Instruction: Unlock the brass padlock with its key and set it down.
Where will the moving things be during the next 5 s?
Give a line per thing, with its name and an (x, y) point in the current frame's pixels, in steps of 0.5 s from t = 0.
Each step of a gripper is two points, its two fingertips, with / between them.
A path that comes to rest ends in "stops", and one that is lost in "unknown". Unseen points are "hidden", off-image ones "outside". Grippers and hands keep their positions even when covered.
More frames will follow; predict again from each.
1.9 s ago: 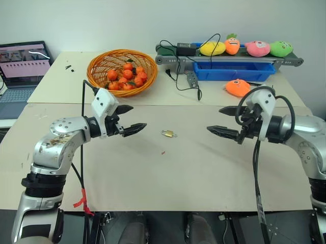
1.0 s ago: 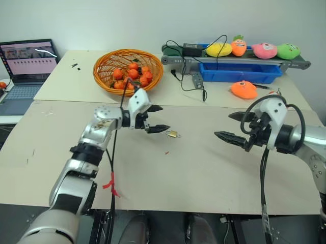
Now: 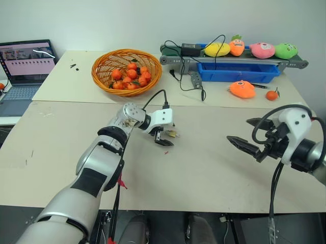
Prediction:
brass padlock: (171, 134) (171, 134) (171, 134) (171, 134) (171, 134) (169, 135) (168, 137) (164, 143) (163, 147) (162, 152) (162, 153)
small silver key: (178, 136) (178, 136) (178, 136) (178, 136) (178, 136) (177, 137) (175, 139) (171, 146) (170, 149) (170, 153) (170, 154)
left gripper: (175, 126)/(174, 145) (174, 132)/(173, 139) (175, 131)/(175, 135) (178, 128)/(178, 142) (176, 132)/(175, 145) (174, 134)/(174, 141) (172, 136)/(172, 141) (168, 143)/(168, 148) (167, 146)/(166, 156) (166, 148)/(165, 162) (167, 148)/(166, 163)
right gripper: (246, 120)/(226, 137) (249, 119)/(229, 136) (249, 117)/(228, 133) (250, 115)/(229, 132) (249, 114)/(228, 132) (249, 114)/(229, 131) (250, 113)/(228, 130) (250, 113)/(229, 130) (248, 113)/(227, 130) stops

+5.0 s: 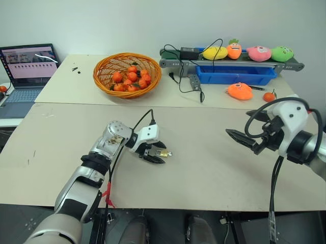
brass padlock: (162, 153) (161, 148) (158, 137) (170, 144) (172, 148) (173, 145) (174, 145) (177, 143) stops
small silver key: (170, 154) (168, 150) (166, 139) (179, 145) (181, 148) (182, 145) (183, 147) (186, 145) stops
left gripper: (167, 148)/(166, 163) (164, 145)/(164, 155) (161, 135)/(162, 140) (174, 142)/(175, 149) (176, 146)/(177, 153) (177, 143)/(178, 150) (178, 143)/(179, 151) (181, 141)/(181, 149) stops
right gripper: (246, 113)/(225, 130) (245, 114)/(225, 131) (242, 116)/(224, 133) (212, 125)/(202, 148) (196, 125)/(189, 151) (190, 126)/(186, 152) (188, 135)/(186, 147) (185, 138)/(184, 146) (186, 139)/(184, 147) (186, 138)/(185, 146) (186, 141)/(186, 145)

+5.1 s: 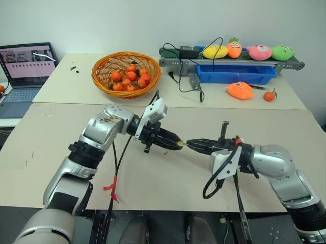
brass padlock: (177, 143) (175, 142) (177, 142) (179, 144) (180, 144) (180, 143) (179, 142) (178, 141) (177, 140) (181, 135) (187, 129)
small silver key: (186, 144) (184, 143) (186, 143) (188, 145) (189, 145) (189, 144) (188, 143) (187, 142) (187, 141) (190, 136) (197, 129)
left gripper: (181, 141)/(182, 148) (179, 139)/(180, 147) (181, 140)/(182, 148) (183, 142)/(184, 150) (183, 142)/(184, 150) (183, 140)/(184, 149) (183, 140)/(183, 148) (182, 139)/(183, 147) (181, 137)/(182, 146) (185, 133)/(186, 141) (191, 127)/(192, 134)
right gripper: (186, 141)/(186, 144) (184, 142)/(184, 144) (187, 141)/(186, 144) (186, 131)/(185, 150) (184, 131)/(182, 149) (182, 132)/(181, 147) (181, 132)/(180, 146) (181, 131)/(180, 145) (180, 131)/(179, 144) (178, 127)/(176, 140) (178, 121)/(175, 135)

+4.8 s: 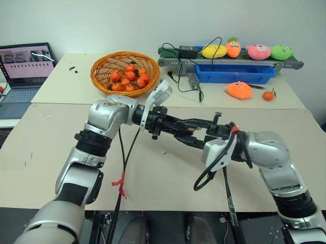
brass padlock: (187, 129) (187, 130) (186, 130) (187, 131) (187, 131) (188, 129) (193, 123) (196, 115) (194, 114) (193, 119) (191, 121)
small silver key: (197, 129) (196, 130) (196, 130) (196, 131) (197, 132) (198, 130) (204, 126) (206, 119) (204, 117) (204, 122) (201, 125)
left gripper: (191, 127)/(193, 134) (190, 127)/(192, 134) (190, 128)/(191, 135) (190, 128)/(191, 136) (190, 128)/(192, 137) (185, 128)/(186, 142) (180, 121)/(182, 137) (180, 121)/(183, 130) (184, 120)/(185, 123) stops
right gripper: (176, 121)/(174, 135) (180, 121)/(178, 136) (183, 121)/(182, 136) (185, 125)/(184, 136) (185, 128)/(185, 137) (187, 125)/(186, 132) (193, 118)/(191, 125) (195, 111)/(193, 117) (193, 109)/(191, 116) (193, 114)/(191, 120) (190, 117)/(188, 123)

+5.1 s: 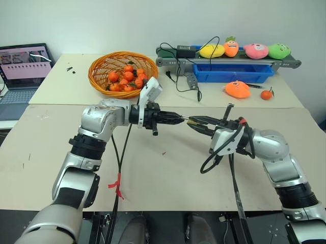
brass padlock: (191, 121) (192, 122) (194, 122) (190, 127) (187, 129) (190, 128) (193, 127) (183, 130) (177, 136) (174, 142) (176, 151)
small silver key: (200, 125) (202, 126) (203, 126) (199, 130) (196, 133) (199, 132) (202, 131) (192, 133) (184, 139) (181, 144) (184, 152)
left gripper: (184, 118)/(184, 120) (181, 121)/(182, 123) (179, 124)/(179, 126) (180, 123)/(180, 125) (180, 121)/(181, 123) (179, 119)/(179, 121) (177, 118)/(177, 120) (173, 118)/(174, 122) (163, 123)/(168, 134) (160, 126)/(166, 145) (162, 126)/(166, 145)
right gripper: (189, 117)/(187, 123) (191, 118)/(189, 124) (193, 119)/(191, 125) (188, 123)/(187, 129) (186, 125)/(184, 131) (189, 125)/(187, 130) (192, 124)/(191, 130) (182, 127)/(181, 132) (175, 133)/(174, 138) (173, 139)/(173, 146) (180, 146)/(183, 165)

